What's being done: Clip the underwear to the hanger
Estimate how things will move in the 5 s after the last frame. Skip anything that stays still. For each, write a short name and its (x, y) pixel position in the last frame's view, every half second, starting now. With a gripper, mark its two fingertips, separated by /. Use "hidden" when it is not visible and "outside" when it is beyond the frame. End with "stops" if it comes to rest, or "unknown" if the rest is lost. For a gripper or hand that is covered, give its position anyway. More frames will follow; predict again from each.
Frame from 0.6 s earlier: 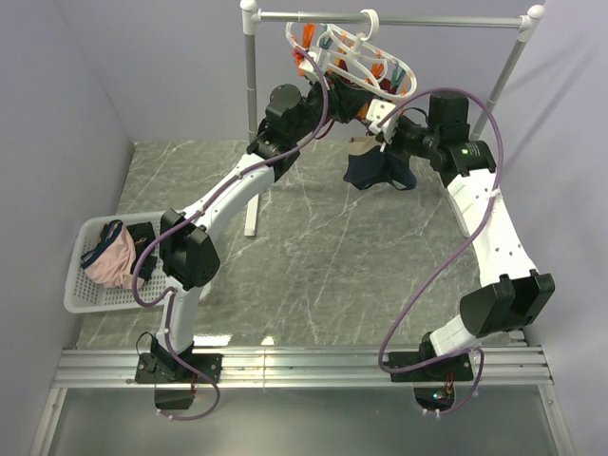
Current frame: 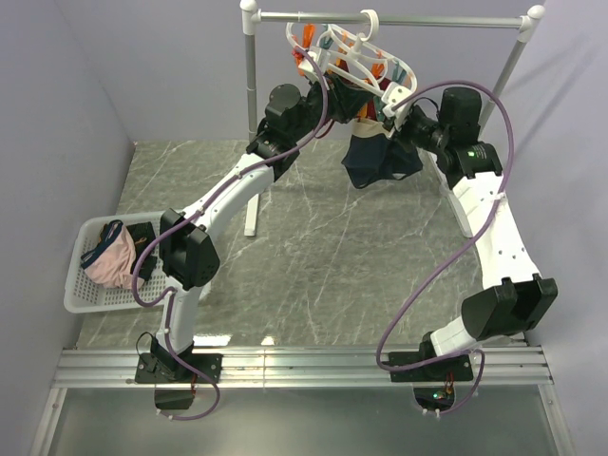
navy underwear with beige waistband: (381, 155) (381, 154) (382, 153) (383, 151) (384, 148) (384, 145) (385, 143) (386, 143) (384, 143) (374, 144) (367, 144)
robot's left gripper: (366, 91)/(371, 92) (367, 91)/(371, 93) (367, 91)/(371, 93) (367, 91)/(371, 93) (367, 91)/(371, 93) (366, 90)/(372, 93) (361, 87)/(372, 91) (356, 90)/(376, 100) (337, 129)/(358, 142) (316, 159)/(340, 168) (301, 175)/(326, 184)
robot's right gripper: (384, 125)/(384, 125) (388, 123)/(388, 123) (388, 121)/(388, 121) (391, 114)/(391, 114) (393, 109)/(393, 109) (394, 106)/(394, 106) (394, 105)/(394, 105) (393, 105)/(393, 105) (393, 106)/(393, 106) (383, 131)/(396, 115) (372, 167)/(391, 143)

